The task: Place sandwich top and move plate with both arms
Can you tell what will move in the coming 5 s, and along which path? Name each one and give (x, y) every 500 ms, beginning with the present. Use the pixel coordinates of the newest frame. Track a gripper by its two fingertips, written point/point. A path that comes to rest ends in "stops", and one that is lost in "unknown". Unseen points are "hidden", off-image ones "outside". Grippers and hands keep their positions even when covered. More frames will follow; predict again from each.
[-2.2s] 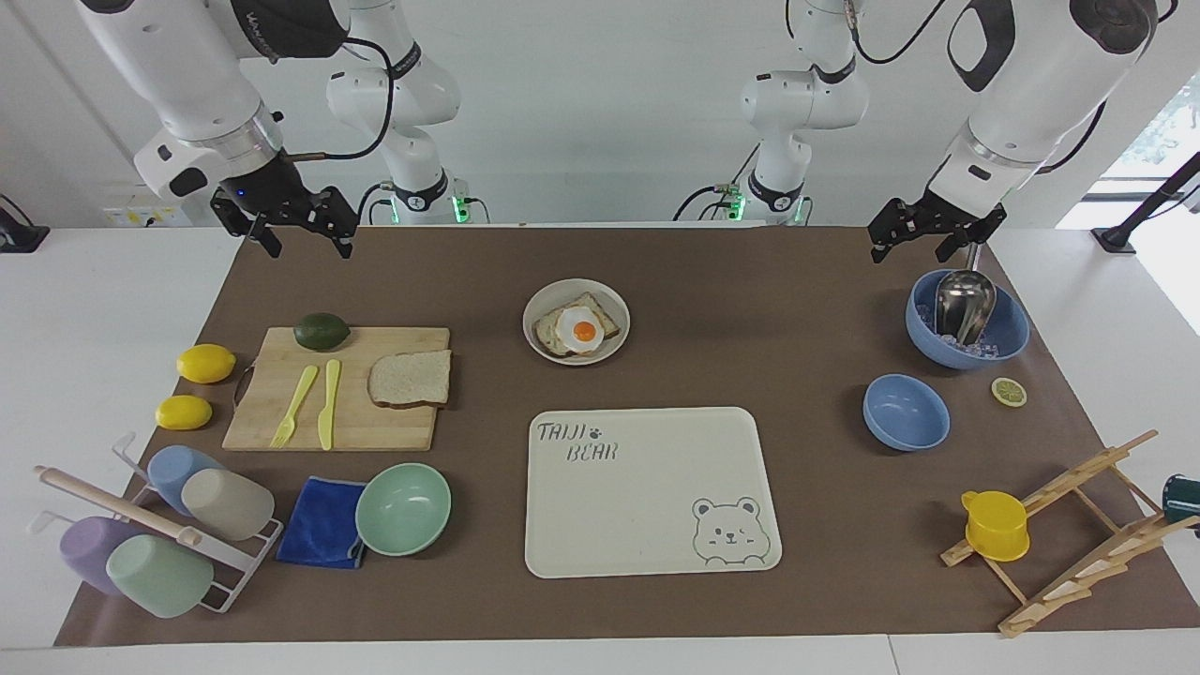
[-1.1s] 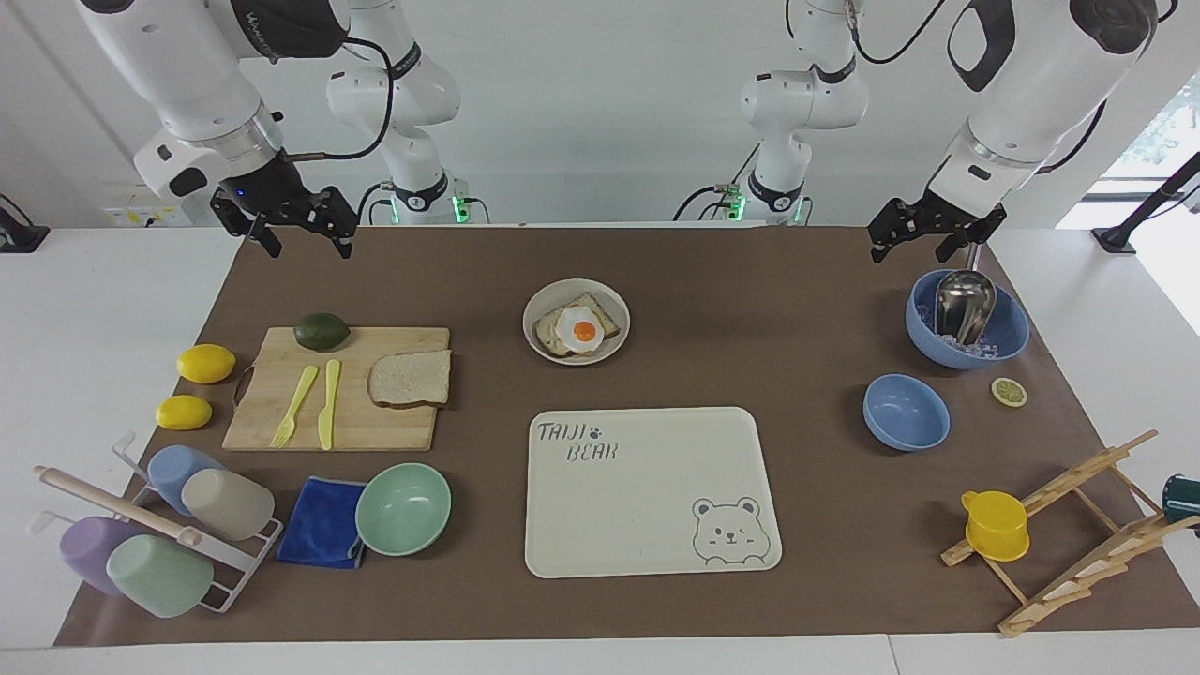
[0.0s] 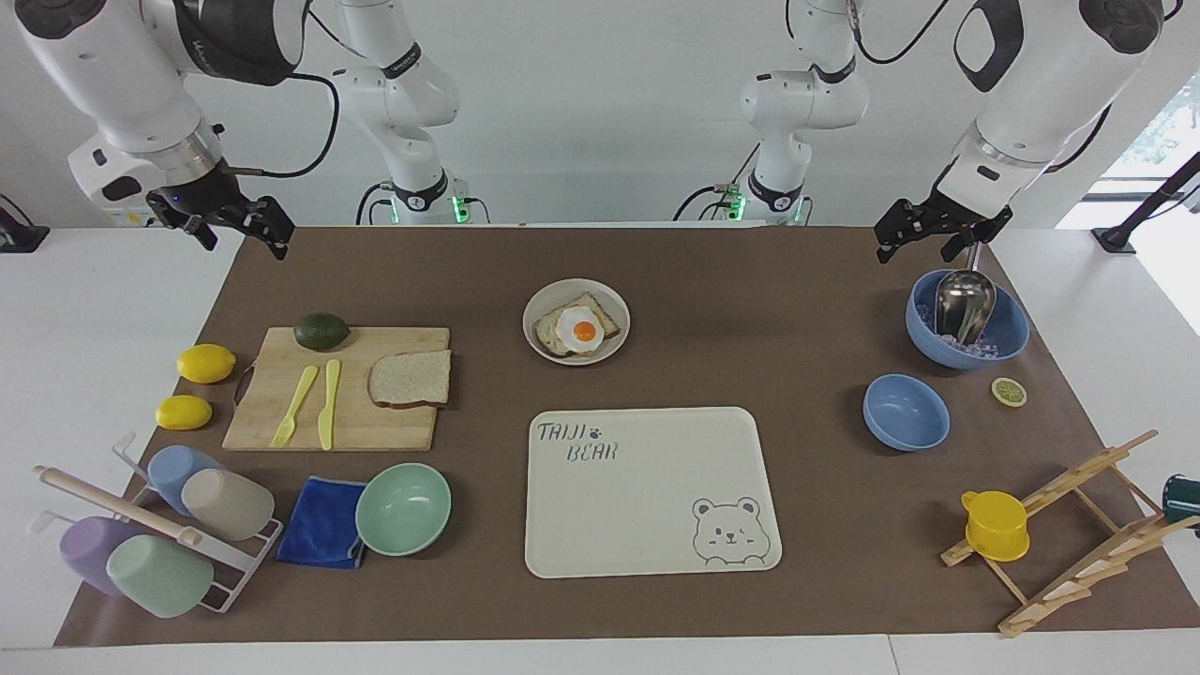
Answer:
slice of white bread: (411, 379) (411, 379) (411, 379) (411, 379) (411, 379) (411, 379) (411, 379) (411, 379) (410, 379) (405, 371) (402, 328)
robot's right gripper: (215, 245)/(280, 254) (383, 280)/(441, 292) (430, 338)/(482, 349) (437, 346)/(487, 356) (434, 353)/(479, 364) (430, 362)/(468, 370) (425, 366)/(459, 373) (426, 368)/(452, 374) (432, 370)/(445, 373) (433, 361)/(439, 363) (414, 304)/(419, 305)

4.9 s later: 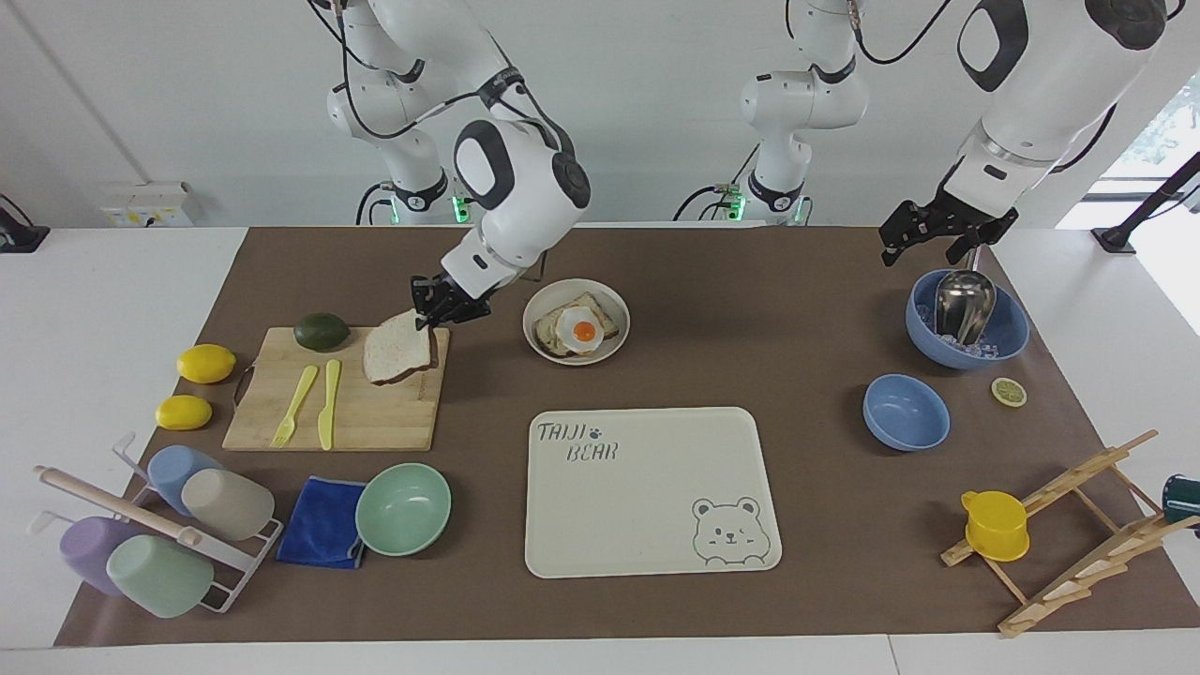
slice of white bread: (399, 347) (440, 295) (529, 291) (575, 307) (568, 315) (568, 324) stops
robot's left gripper: (892, 261)/(951, 259) (892, 261)/(951, 259) (892, 262)/(951, 260) (900, 263)/(959, 260) (901, 263)/(959, 260) (901, 266)/(959, 264) (899, 267)/(958, 265) (899, 268)/(958, 265) (879, 284)/(935, 283) (758, 301)/(810, 305) (671, 314)/(719, 321)
robot's right gripper: (420, 328)/(425, 329) (457, 277)/(462, 278) (554, 258)/(560, 258) (588, 286)/(592, 287) (583, 293)/(587, 294) (585, 304)/(590, 305) (593, 307)/(602, 309) (600, 308)/(636, 312) (534, 297)/(590, 303) (361, 235)/(426, 244) (292, 231)/(358, 236)

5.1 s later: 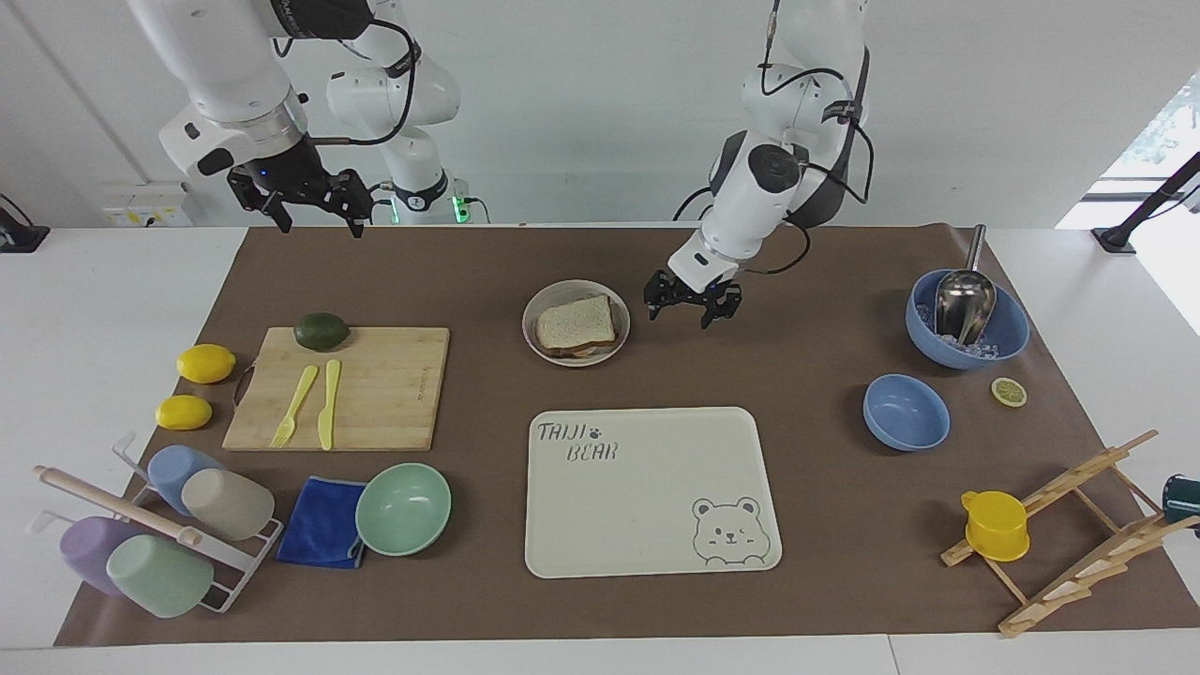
slice of white bread: (576, 324) (576, 324) (576, 324) (576, 324) (576, 324) (578, 325) (585, 332) (609, 354) (662, 415) (670, 489) (662, 489)
round white plate with toast and egg: (576, 323) (576, 323) (576, 323) (576, 323) (576, 323) (576, 323) (585, 329) (609, 348) (657, 408) (663, 480) (656, 480)
robot's left gripper: (652, 317)/(699, 326) (621, 316)/(665, 322) (613, 320)/(648, 324) (615, 322)/(644, 325) (617, 325)/(639, 327) (623, 328)/(627, 328) (624, 328)/(626, 329) (663, 335)/(665, 335) (715, 391)/(717, 391) (718, 460)/(720, 459) (711, 459)/(713, 459)
robot's right gripper: (289, 228)/(356, 233) (269, 239)/(336, 242) (265, 245)/(332, 249) (249, 257)/(316, 261) stops

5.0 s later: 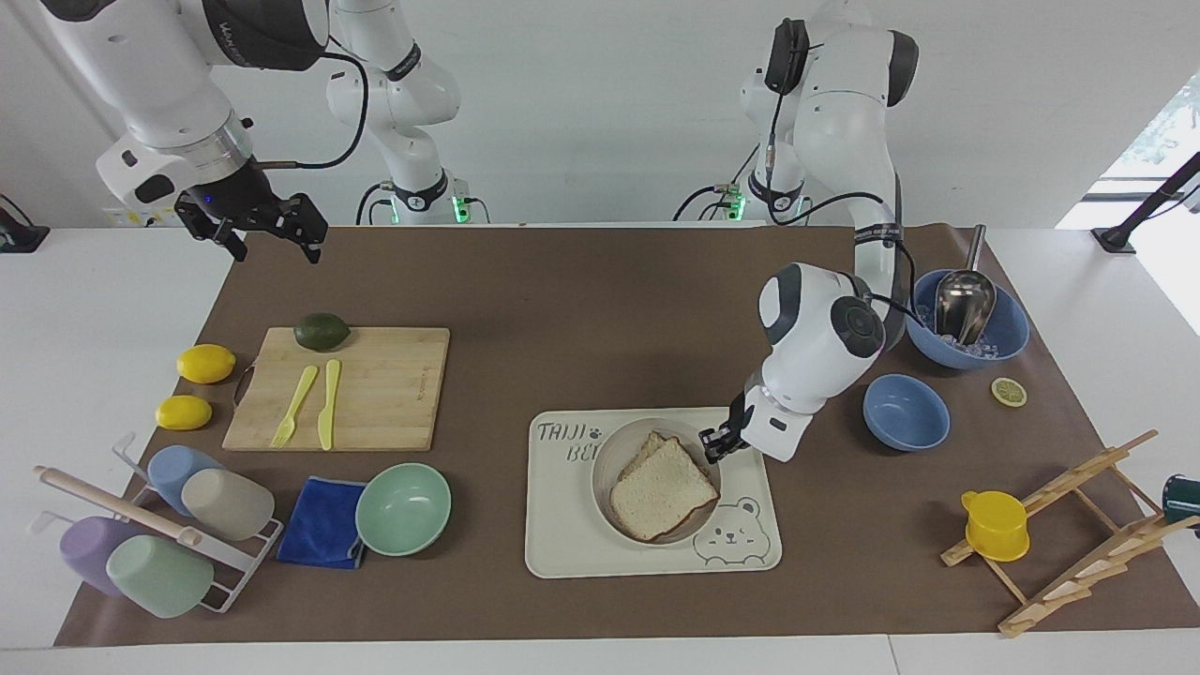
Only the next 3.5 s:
robot's left gripper: (711, 459)/(713, 459) (712, 464)/(716, 463) (721, 464)/(760, 454) (838, 388)/(888, 375) (906, 267)/(961, 261) (867, 265)/(922, 265) (895, 250)/(955, 249) (894, 252)/(954, 251)

